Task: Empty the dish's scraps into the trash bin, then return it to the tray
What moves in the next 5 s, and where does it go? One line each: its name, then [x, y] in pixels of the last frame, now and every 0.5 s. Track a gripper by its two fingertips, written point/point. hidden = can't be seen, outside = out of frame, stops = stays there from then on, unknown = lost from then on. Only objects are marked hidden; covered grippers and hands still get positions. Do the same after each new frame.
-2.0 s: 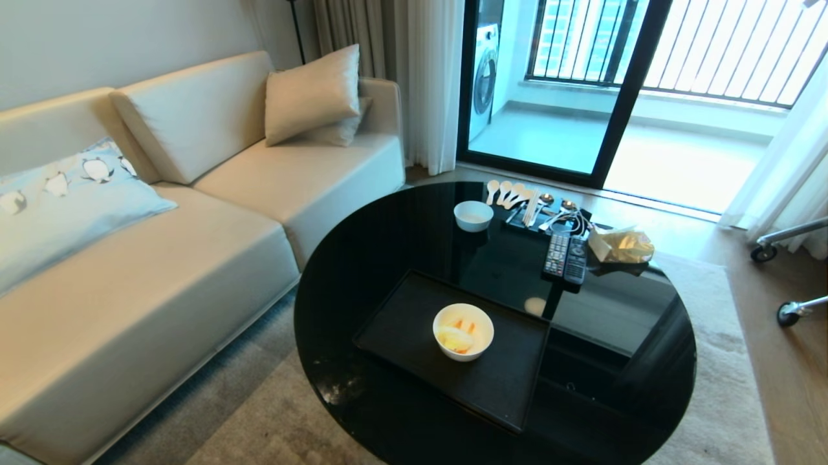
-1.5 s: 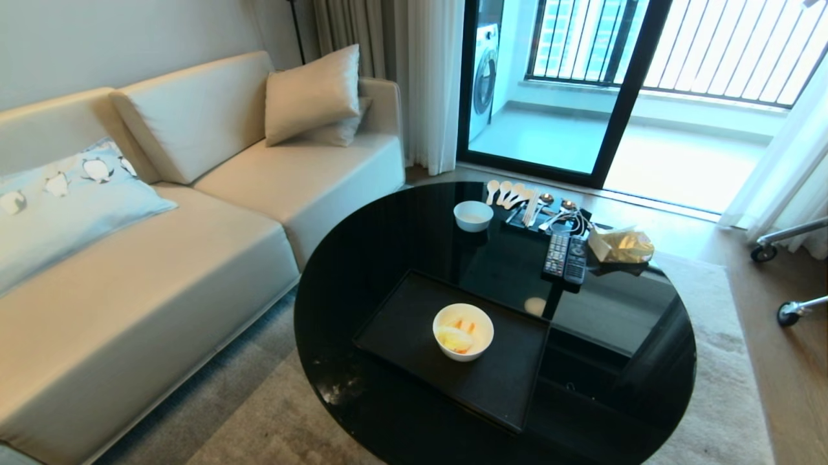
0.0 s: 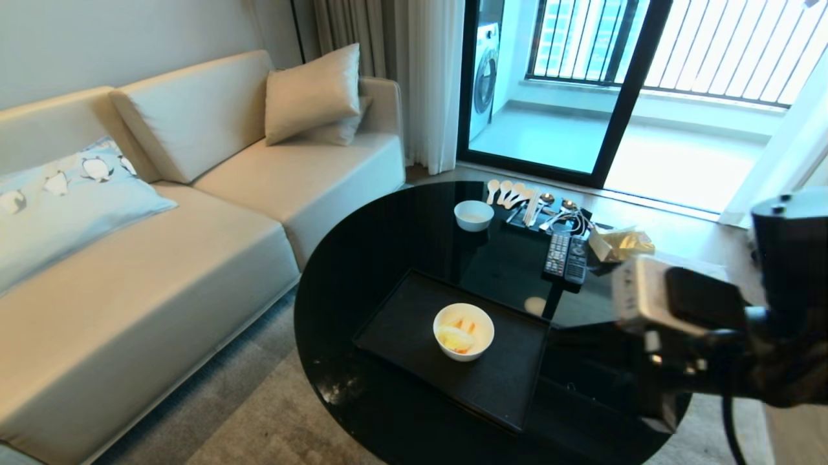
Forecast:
robot's right gripper: [545, 339]/[545, 337] [476, 303]/[477, 302] [459, 295]/[460, 295] [483, 308]/[488, 306] [478, 326]/[510, 313] [478, 332]/[520, 319] [473, 337]/[518, 325] [472, 339]/[518, 328] [485, 338]/[505, 333] [490, 344]/[492, 343] [496, 354]/[499, 353]

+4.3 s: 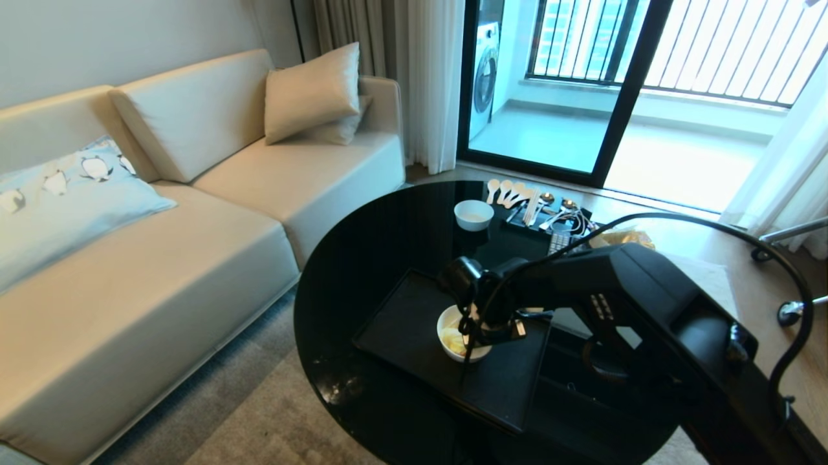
white bowl: [467, 333] [468, 336] [479, 345] [491, 341] [512, 333] [552, 322] [603, 331] [656, 356] [708, 380] [719, 384] [723, 384]
vegetable scraps: [461, 338] [462, 340] [472, 350] [485, 346] [507, 336] [546, 325] [594, 334] [642, 360] [691, 385] [700, 389] [703, 390]
robot's right gripper: [491, 340]/[493, 340] [491, 349]/[494, 349] [505, 353]/[508, 353] [520, 342]/[522, 342] [543, 332]/[545, 332] [580, 319]/[582, 319] [656, 335]/[659, 336] [732, 374]/[735, 375] [757, 400]/[760, 401] [762, 398]/[765, 399] [765, 399]/[768, 400]

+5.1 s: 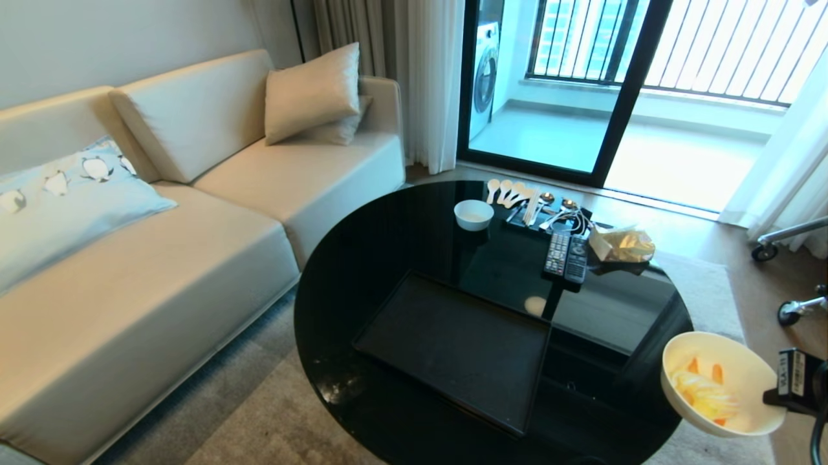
white bowl: [723, 384] [726, 391] [731, 399] stops
vegetable scraps: [704, 390] [707, 398] [711, 406] stops
robot's right gripper: [765, 399]/[768, 401] [768, 407]/[771, 408] [772, 414]/[775, 415] stops

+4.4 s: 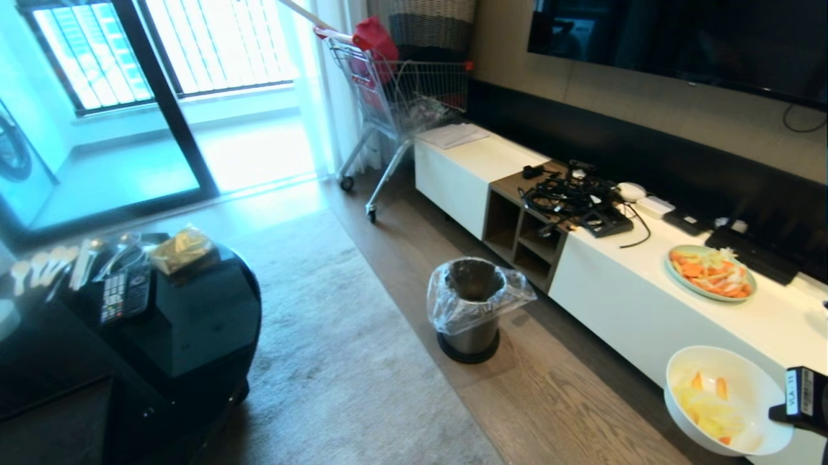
white bowl: [728, 400] [728, 400] [727, 399] [727, 398] [726, 399] [725, 400] [724, 399] [721, 392] [710, 371] [676, 341] [632, 318]
vegetable scraps: [709, 408] [709, 407] [708, 406] [708, 406] [707, 407] [706, 407] [705, 407] [702, 400] [691, 378] [659, 349] [615, 327]
robot's right gripper: [771, 415]/[774, 417] [770, 418]/[774, 420] [770, 414]/[773, 415] [768, 411]/[771, 412] [766, 410]/[770, 411] [765, 411]/[768, 412] [765, 412]/[768, 413] [763, 402]/[766, 403] [755, 373]/[758, 373] [712, 342]/[715, 342] [661, 310]/[664, 310]

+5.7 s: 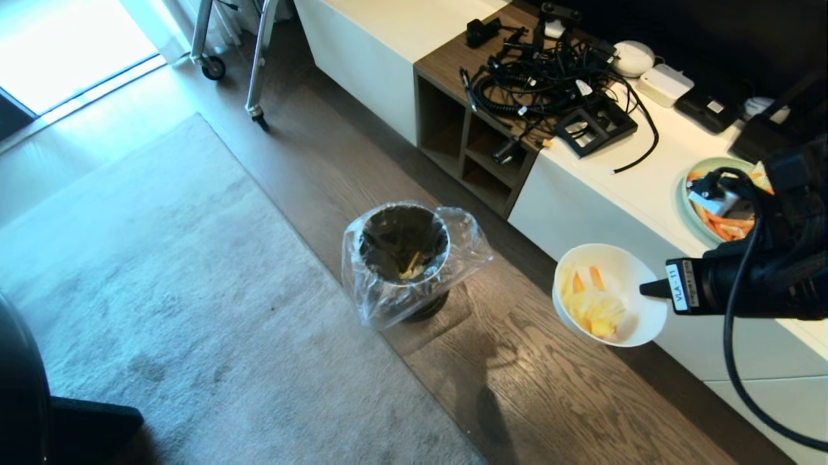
white bowl: [609, 294] [606, 293] [598, 280] [541, 233] [472, 201] [443, 158] [427, 131] [423, 124] [422, 125] [418, 127] [399, 134]
vegetable scraps: [593, 305] [589, 304] [581, 289] [529, 244] [463, 214] [436, 168] [422, 139] [418, 132] [417, 134] [413, 138] [398, 147]
robot's right gripper: [640, 290]/[643, 290] [636, 288]/[638, 288] [628, 275]/[630, 275] [571, 226]/[573, 225] [506, 189]/[509, 189] [472, 142]/[474, 141] [454, 104]/[456, 102] [456, 82]/[458, 80] [450, 95]/[452, 93] [455, 103]/[457, 101] [431, 121]/[433, 119]

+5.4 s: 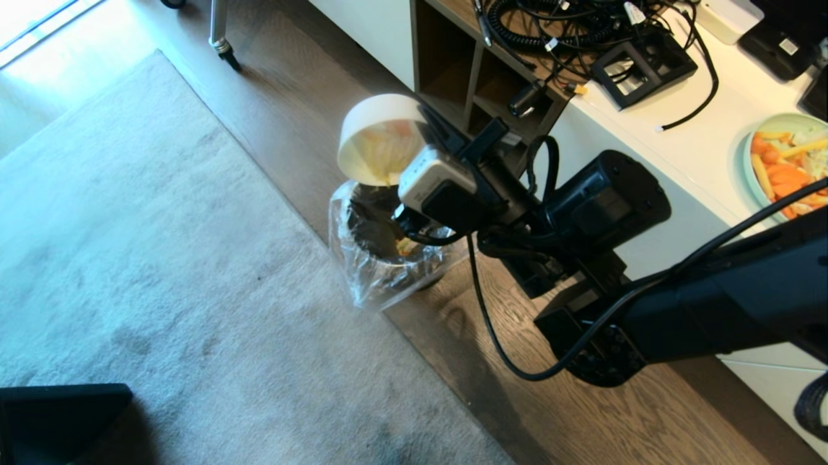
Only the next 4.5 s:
white bowl: [384, 139] [378, 117] [373, 94] [367, 61] [362, 38] [359, 33] [361, 35] [363, 37] [389, 70] [449, 107]
vegetable scraps: [386, 155] [379, 132] [373, 110] [366, 94] [378, 142] [406, 237] stops
robot's right gripper: [416, 112]/[419, 109] [407, 89]/[409, 86] [406, 63]/[408, 60] [400, 20]/[403, 16] outside outside outside outside [419, 37]/[422, 34] [480, 78]/[482, 75]

